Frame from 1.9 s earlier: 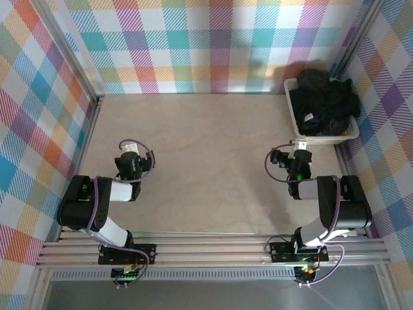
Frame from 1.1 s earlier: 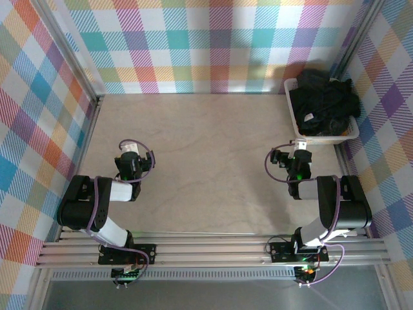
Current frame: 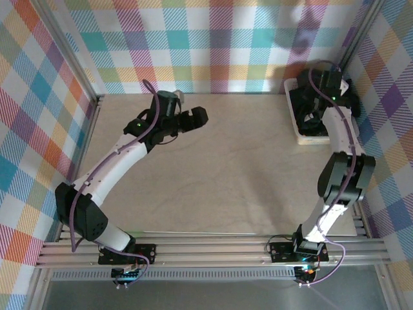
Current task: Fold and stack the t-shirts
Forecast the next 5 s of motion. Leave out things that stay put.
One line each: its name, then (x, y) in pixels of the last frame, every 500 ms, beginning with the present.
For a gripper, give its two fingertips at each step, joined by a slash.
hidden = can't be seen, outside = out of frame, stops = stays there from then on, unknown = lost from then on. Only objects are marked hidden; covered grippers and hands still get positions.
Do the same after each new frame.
black t-shirt: (323, 105) (323, 105) (296, 104) (253, 124) (201, 163) (200, 161) (200, 161) (199, 160) (196, 162) (196, 164) (202, 162)
robot's left gripper: (185, 122)/(204, 115) (195, 126)/(211, 122) (193, 132)/(208, 128) (161, 134)/(179, 127) (143, 159)/(163, 151) (145, 184)/(160, 171) (159, 184)/(176, 174) (171, 177)/(171, 177) (151, 189)/(152, 189) (146, 188)/(162, 177) (139, 166)/(151, 156)
robot's right gripper: (311, 93)/(327, 107) (316, 107)/(317, 109) (314, 82)/(314, 82) (230, 85)/(230, 86) (180, 149)/(193, 148) (237, 163)/(249, 167) (238, 184)/(249, 191) (242, 183)/(242, 183) (256, 130)/(256, 130) (263, 128)/(263, 128) (265, 119)/(265, 119)

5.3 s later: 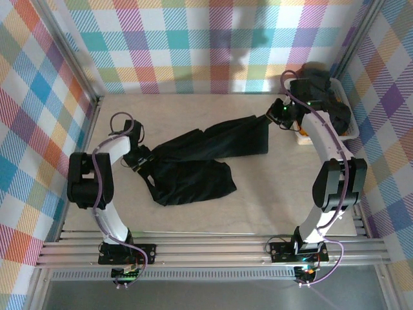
black t-shirt: (204, 161) (206, 158) (208, 154) (212, 158) (216, 164) (217, 170) (214, 170) (214, 170) (211, 167) (208, 158) (208, 130)
robot's left gripper: (140, 167)/(149, 160) (161, 192)/(177, 184) (181, 204)/(197, 196) (176, 183)/(176, 183) (131, 177)/(131, 177) (137, 173)/(138, 173) (140, 174)/(141, 174) (143, 175)/(143, 175) (144, 173)/(144, 173) (141, 151)/(142, 150) (107, 103)/(107, 103)
robot's right gripper: (269, 115)/(269, 116) (261, 103)/(261, 103) (267, 99)/(267, 99) (273, 103)/(273, 103) (292, 93)/(292, 93) (271, 103)/(280, 112) (269, 184)/(279, 195) (270, 197)/(279, 207) (268, 193)/(270, 196) (268, 150)/(268, 150) (295, 97)/(295, 98)

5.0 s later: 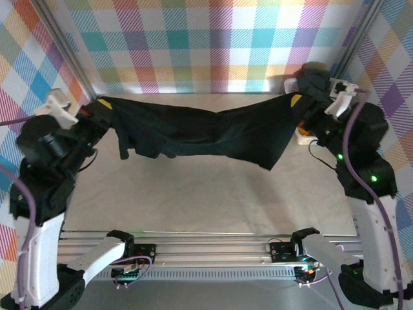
black t-shirt: (208, 130) (212, 138) (216, 146) (215, 147) (214, 149) (209, 154) (205, 160) (201, 165) (201, 165) (200, 161) (199, 157)
robot's left gripper: (106, 102)/(106, 102) (117, 57)/(117, 55) (141, 138)/(155, 126) (167, 159)/(173, 153) (161, 170)/(166, 165) (147, 158)/(157, 143) (153, 154)/(156, 138) (156, 153)/(158, 142) (157, 143)/(157, 143) (158, 107)/(158, 107) (168, 92)/(170, 79)
robot's right gripper: (296, 97)/(296, 97) (288, 60)/(291, 64) (256, 118)/(271, 128) (258, 147)/(268, 153) (253, 165)/(264, 170) (254, 174)/(267, 179) (249, 167)/(261, 172) (247, 165)/(258, 171) (246, 166)/(257, 172) stops

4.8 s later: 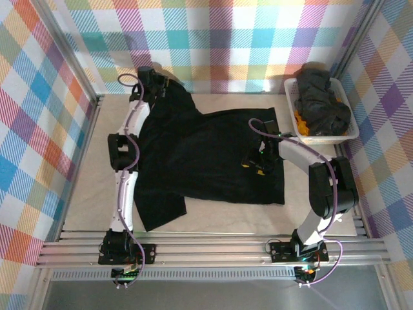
black t-shirt: (199, 156) (199, 158) (199, 158) (197, 158) (187, 158) (194, 158) (201, 159) (208, 160) (195, 156) stops
robot's left gripper: (166, 79)/(166, 78) (159, 108)/(165, 95) (148, 149)/(155, 140) (142, 148)/(147, 139) (135, 150)/(139, 139) (158, 144)/(165, 134) (160, 126)/(163, 121) (152, 127)/(154, 122) (132, 129)/(136, 120) (138, 175)/(146, 167) (142, 230)/(151, 224)
robot's right gripper: (245, 166)/(256, 171) (244, 167)/(255, 172) (254, 164)/(265, 170) (252, 162)/(263, 167) (246, 160)/(257, 165) (265, 158)/(276, 164) (262, 143)/(272, 149) (258, 143)/(268, 149) (254, 141)/(264, 146) (259, 159)/(269, 164) (253, 175)/(263, 180)

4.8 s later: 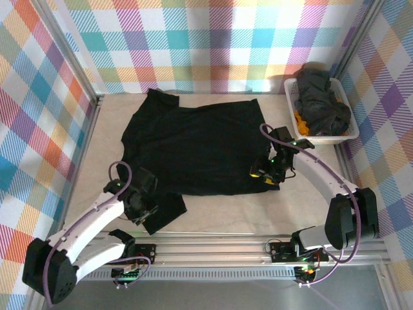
black t-shirt: (192, 155) (192, 155) (192, 155) (193, 154) (193, 153) (194, 153) (194, 151) (196, 154) (197, 152) (196, 144) (196, 141)
robot's left gripper: (144, 218)/(152, 212) (141, 230)/(151, 223) (141, 233)/(150, 226) (154, 221)/(154, 221) (149, 215)/(149, 215) (148, 212)/(148, 212) (142, 197)/(142, 197) (145, 209)/(145, 209) (146, 180)/(146, 180) (148, 145)/(148, 145) (145, 143)/(145, 143)
robot's right gripper: (254, 175)/(264, 180) (236, 182)/(246, 185) (238, 183)/(248, 187) (267, 181)/(276, 188) (273, 186)/(279, 193) (275, 188)/(275, 188) (280, 171)/(280, 171) (278, 192)/(278, 192) (277, 180)/(277, 180) (275, 163)/(275, 163) (273, 154)/(273, 154)

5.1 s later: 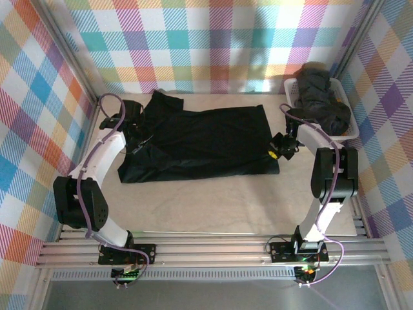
black t-shirt: (196, 141) (196, 140) (196, 140) (196, 140) (196, 140) (196, 140) (197, 141) (200, 152) (204, 161) stops
robot's left gripper: (145, 142)/(145, 142) (145, 135)/(145, 135) (146, 136)/(147, 135) (121, 170)/(129, 159) (124, 186)/(131, 175) (122, 178)/(128, 170) (124, 171)/(124, 171) (127, 186)/(127, 186) (129, 200)/(129, 200) (132, 184)/(138, 172) (164, 189)/(171, 178)
robot's right gripper: (272, 154)/(272, 154) (272, 153)/(272, 153) (271, 152)/(272, 152) (271, 157)/(280, 165) (272, 171)/(280, 179) (272, 170)/(278, 177) (275, 165)/(275, 165) (284, 175)/(285, 175) (288, 190)/(288, 190) (279, 166)/(290, 175) (240, 157)/(248, 162)

